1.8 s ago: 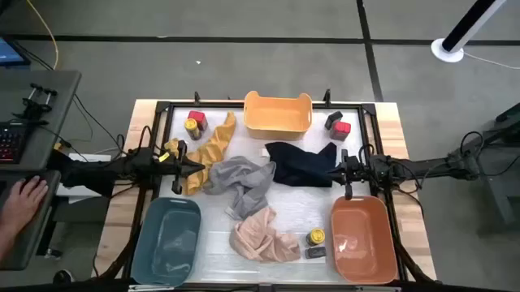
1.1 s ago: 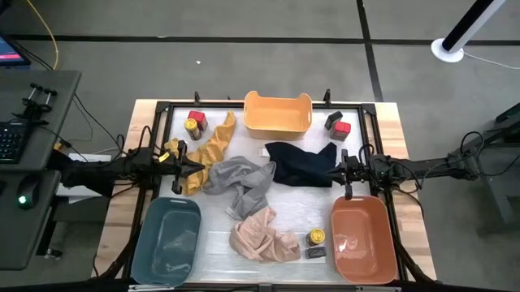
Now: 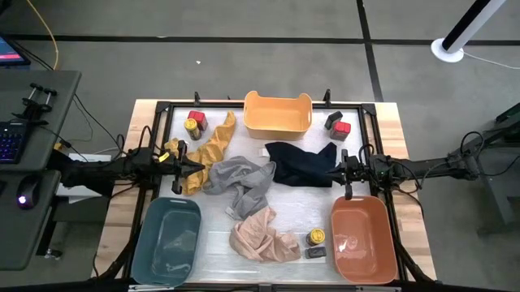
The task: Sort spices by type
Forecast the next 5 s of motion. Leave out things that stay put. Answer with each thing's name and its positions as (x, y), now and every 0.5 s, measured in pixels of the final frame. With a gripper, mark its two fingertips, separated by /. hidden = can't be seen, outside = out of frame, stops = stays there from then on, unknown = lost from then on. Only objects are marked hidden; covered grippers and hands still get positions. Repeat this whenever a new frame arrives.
robot's right gripper: (321, 174)/(321, 174) (321, 174)/(321, 174) (321, 174)/(321, 174) (321, 174)/(321, 174) (321, 174)/(321, 174) (321, 174)/(321, 174) (321, 174)/(321, 174) (321, 174)/(321, 174) (322, 164)/(322, 164) (340, 128)/(340, 128) (350, 110)/(352, 109)

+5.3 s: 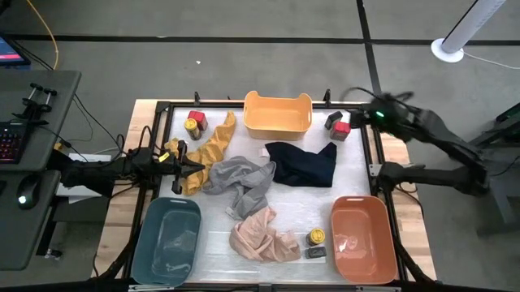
red-lidded spice tin: (340, 131) (340, 131) (340, 131) (341, 130) (342, 129) (342, 129) (342, 129) (342, 129) (340, 134) (332, 141) (328, 144)
robot's right gripper: (353, 113)/(366, 112) (337, 128)/(348, 123) (347, 127)/(347, 127) (345, 124)/(346, 124) (339, 136)/(339, 136) (339, 135)/(339, 135) (344, 120)/(344, 120) (345, 122)/(345, 122) (341, 129)/(341, 129) (330, 137)/(330, 137) (332, 139)/(334, 133)

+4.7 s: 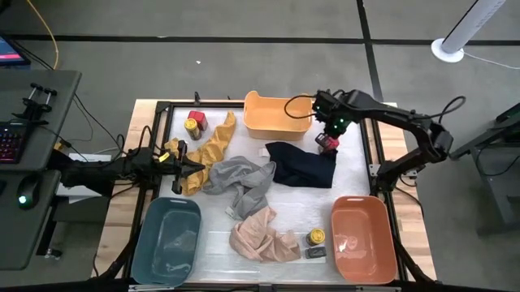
red-lidded spice tin: (327, 143) (328, 145) (327, 146) (327, 147) (328, 143) (336, 168) (352, 217) (346, 216) stops
robot's right gripper: (330, 135)/(330, 135) (330, 144)/(334, 131) (332, 149)/(331, 134) (334, 153)/(332, 140) (334, 144)/(335, 135) (336, 169)/(340, 161) (361, 219)/(362, 208) (352, 221)/(350, 209) (351, 221)/(349, 207) (349, 220)/(345, 205) (325, 181)/(328, 166)

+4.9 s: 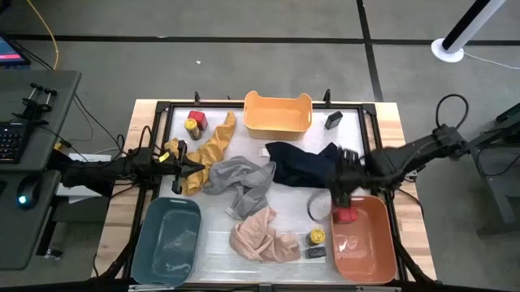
red-lidded spice tin: (198, 121) (198, 121) (198, 121) (198, 121) (198, 121) (198, 121) (198, 121) (202, 121) (210, 126) (216, 131) (217, 133)
robot's left gripper: (205, 168)/(205, 168) (205, 167)/(205, 168) (205, 167)/(205, 168) (187, 142)/(187, 142) (197, 119)/(201, 122) (201, 109)/(203, 110) (194, 111)/(194, 111) (199, 115)/(199, 115) (211, 122)/(211, 122) (218, 112)/(218, 112) (209, 116)/(212, 124)
robot's right gripper: (330, 187)/(333, 173) (305, 166)/(309, 152) (273, 150)/(279, 141) (249, 152)/(254, 148) (249, 140)/(255, 136) (248, 149)/(253, 142) stops

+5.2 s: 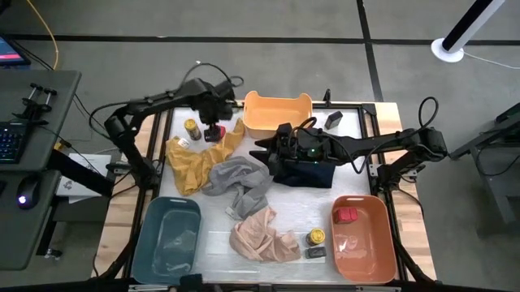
red-lidded spice tin: (217, 133) (217, 133) (217, 133) (217, 133) (227, 116) (244, 130) (255, 151) (258, 153) (259, 151) stops
robot's left gripper: (213, 122)/(213, 135) (216, 120)/(212, 134) (216, 125)/(211, 139) (218, 124)/(215, 137) (219, 105)/(221, 114) (240, 120)/(240, 130) (253, 145)/(252, 156) (253, 145)/(252, 156) (256, 141)/(254, 153) (257, 142)/(255, 154) (259, 137)/(257, 153)
robot's right gripper: (249, 152)/(254, 143) (251, 155)/(256, 146) (251, 155)/(256, 146) (251, 155)/(256, 146) (255, 150)/(259, 140) (279, 144)/(283, 132) (266, 166)/(270, 151) (263, 161)/(269, 145) (260, 163)/(267, 144) (259, 159)/(266, 142) (261, 156)/(264, 146)

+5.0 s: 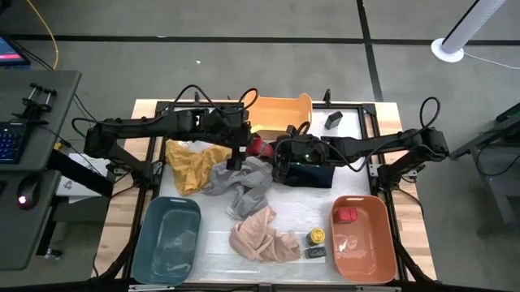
red-lidded spice tin: (260, 149) (288, 157) (324, 213) (340, 224) (343, 222) (327, 201) (301, 195) (293, 192) (290, 183) (286, 173) (302, 188)
robot's left gripper: (259, 137)/(257, 153) (243, 124)/(243, 142) (246, 136)/(247, 152) (261, 157)/(260, 173) (266, 156)/(265, 172) (278, 170)/(272, 190) (290, 183)/(282, 202) (290, 177)/(285, 197) (297, 177)/(293, 195) (290, 169)/(289, 182) (299, 180)/(297, 192)
robot's right gripper: (261, 156)/(264, 146) (289, 165)/(292, 155) (324, 218)/(328, 209) (339, 236)/(345, 228) (344, 236)/(349, 228) (325, 206)/(330, 197) (300, 201)/(303, 191) (292, 199)/(295, 188) (292, 202)/(294, 190) (312, 199)/(313, 185) (344, 189)/(349, 179)

